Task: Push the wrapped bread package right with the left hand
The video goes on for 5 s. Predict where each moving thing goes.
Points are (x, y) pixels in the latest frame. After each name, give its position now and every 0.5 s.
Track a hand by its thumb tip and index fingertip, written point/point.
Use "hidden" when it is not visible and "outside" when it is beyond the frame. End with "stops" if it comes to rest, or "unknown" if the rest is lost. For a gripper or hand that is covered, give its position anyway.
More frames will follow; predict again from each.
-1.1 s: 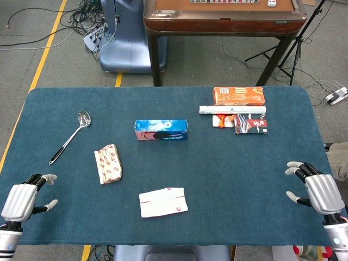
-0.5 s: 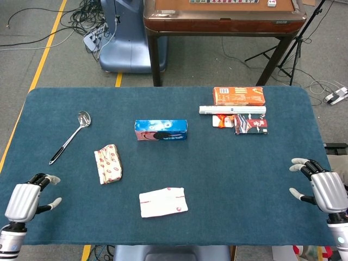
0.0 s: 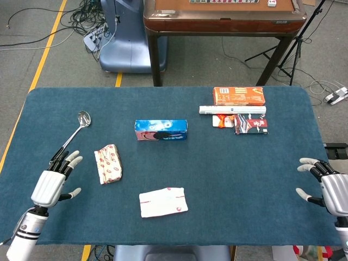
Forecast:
wrapped bread package with red print: (108, 164) (108, 164) (108, 164) (108, 164) (109, 164) (110, 164) (119, 166) (132, 168) (140, 169) (146, 170) (152, 170)
left robot hand: (80, 189)/(82, 158) (89, 178)/(92, 144) (95, 170)/(99, 138) (99, 168)/(106, 135) (99, 166)/(104, 135) (101, 164)/(107, 134) (111, 165)/(120, 136) (123, 168)/(133, 139) (131, 169)/(142, 142) (136, 169)/(147, 145) (143, 168)/(152, 148)
right robot hand: (296, 189)/(298, 169) (296, 189)/(297, 169) (297, 189)/(299, 169) (300, 189)/(301, 169) (300, 189)/(302, 169) (301, 189)/(303, 169) (302, 189)/(304, 168) (303, 189)/(305, 168) (303, 189)/(306, 168) (304, 189)/(306, 168) (306, 189)/(308, 168)

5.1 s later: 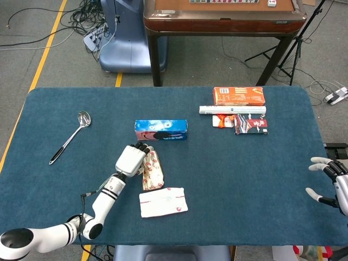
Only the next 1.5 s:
left robot hand: (144, 168)/(153, 148) (147, 167)/(156, 146) (119, 170)/(129, 143) (83, 188)/(91, 159)
right robot hand: (306, 189)/(309, 169) (307, 189)/(309, 168) (304, 189)/(306, 169) (299, 190)/(300, 170)

